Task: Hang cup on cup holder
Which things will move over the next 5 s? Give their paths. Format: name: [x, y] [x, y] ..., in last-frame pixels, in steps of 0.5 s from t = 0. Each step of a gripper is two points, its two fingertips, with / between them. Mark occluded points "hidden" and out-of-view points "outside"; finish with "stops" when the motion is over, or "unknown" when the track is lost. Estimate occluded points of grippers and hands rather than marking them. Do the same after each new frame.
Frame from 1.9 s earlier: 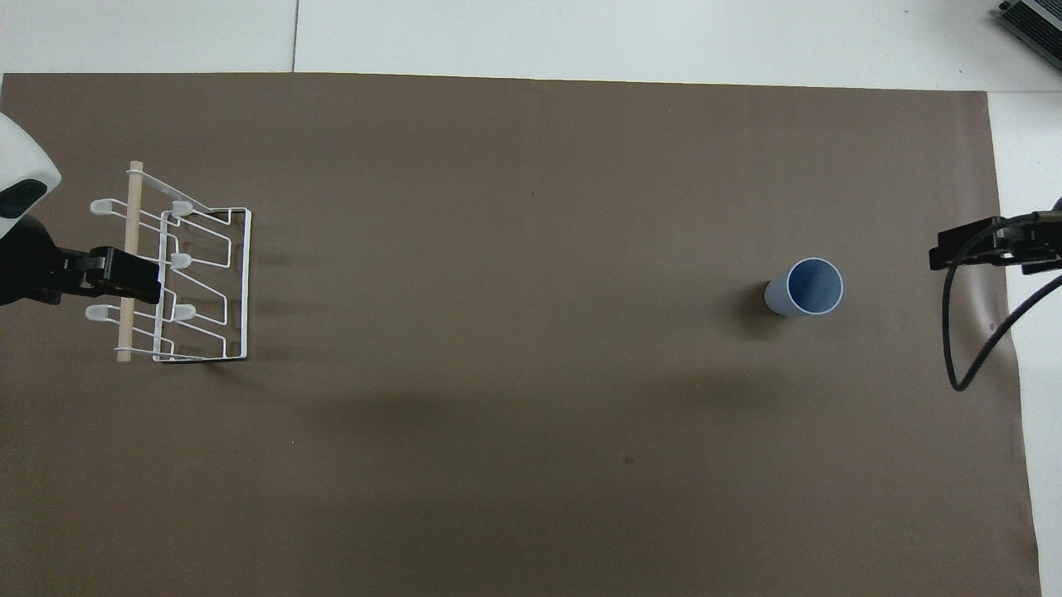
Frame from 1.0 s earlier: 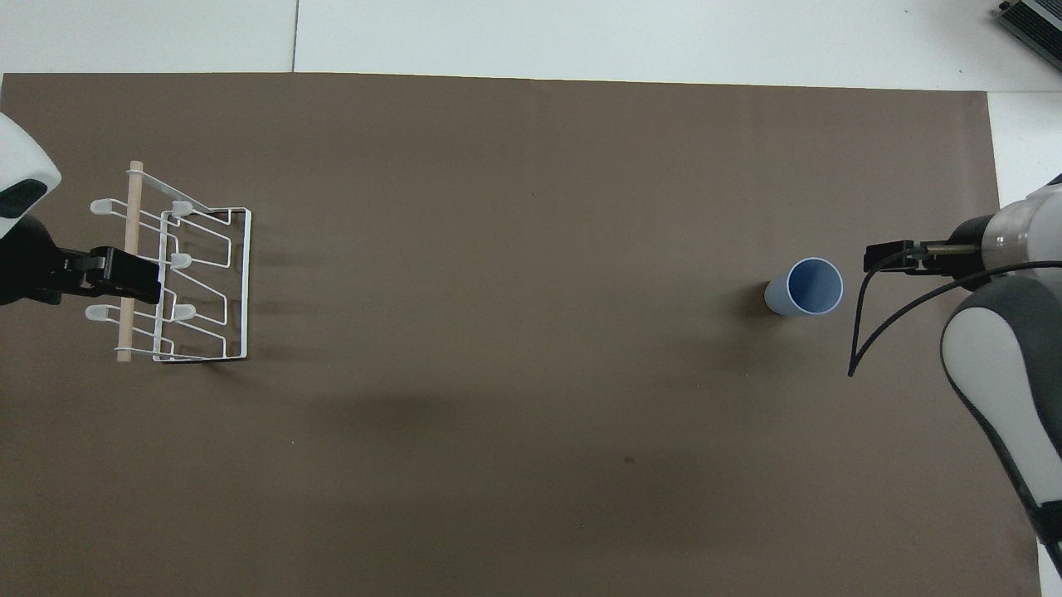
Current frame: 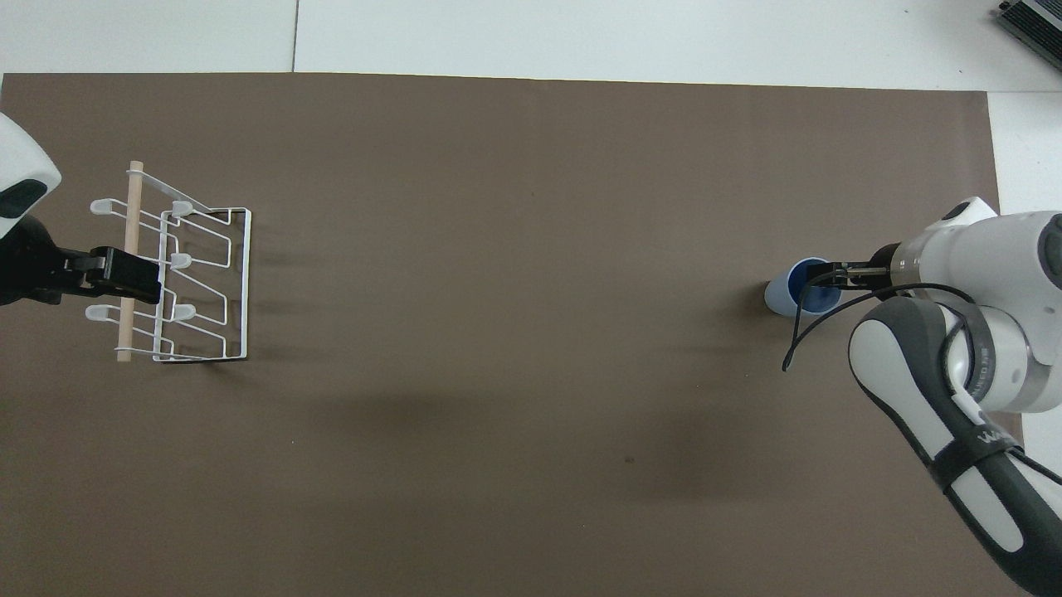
blue plastic cup: [805, 289] [805, 289] [807, 287] [824, 273] [847, 273] [842, 289] [784, 284] [635, 284] [543, 310] [517, 316] [515, 319]
robot's left gripper: [150, 292]/[55, 293] [150, 292]/[55, 293] [150, 292]/[55, 293] [155, 293]/[61, 293] [182, 291]/[94, 311] [242, 259]/[186, 331] [296, 204]/[282, 301] [437, 217]/[438, 317] [492, 263]/[495, 359] [492, 270]/[501, 363] [500, 284]/[506, 352]
robot's right gripper: [876, 280]/[815, 277] [862, 288]/[806, 286] [836, 288]/[824, 287] [839, 281]/[836, 281] [869, 265]/[866, 265] [874, 295]/[870, 295] [803, 283]/[800, 284] [658, 275]/[655, 275] [564, 306]/[562, 307] [528, 314]/[525, 314] [529, 313]/[526, 313]

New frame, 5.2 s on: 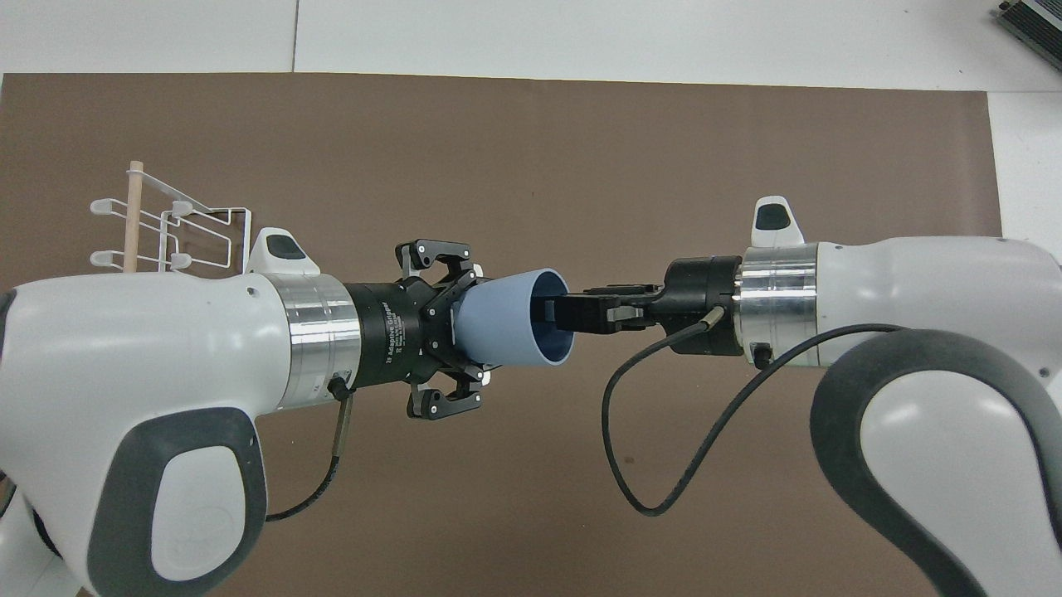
blue plastic cup: [516, 320] [495, 317] [388, 302] [268, 272] [202, 244] [165, 219] [130, 195] [139, 191] [141, 189] [149, 191] [149, 192]
robot's left gripper: [499, 286]/[505, 353] [475, 283]/[479, 349] [370, 262]/[366, 323] [245, 222]/[220, 277] [166, 183]/[123, 232] [145, 161]/[93, 200] [129, 160]/[76, 195] [130, 148]/[79, 182] [132, 146]/[82, 179] [142, 145]/[93, 178] [144, 150]/[96, 182]
robot's right gripper: [542, 306]/[525, 310] [609, 261]/[556, 272] [744, 214]/[676, 232] [919, 251]/[837, 261] [1000, 282]/[910, 282] [1012, 292]/[922, 290] [1026, 293]/[934, 290] stops

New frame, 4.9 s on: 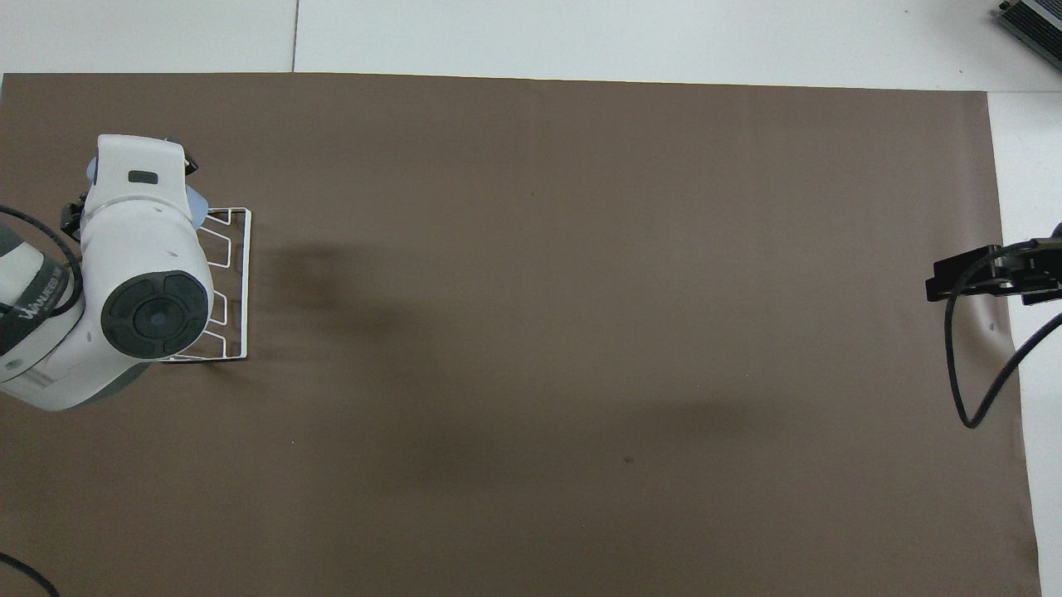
blue plastic cup: [149, 192] [151, 192] [147, 184] [147, 184] [181, 202] [210, 219] stops
robot's left gripper: [143, 149]/[95, 181] [145, 150]/[97, 181] [144, 142]/[96, 174] [145, 147]/[95, 176] [157, 146]/[90, 186] [153, 127]/[84, 169] [164, 99]/[107, 154] [135, 122]/[69, 176] [130, 218]/[40, 237] [137, 273]/[42, 271] [159, 270]/[69, 273]

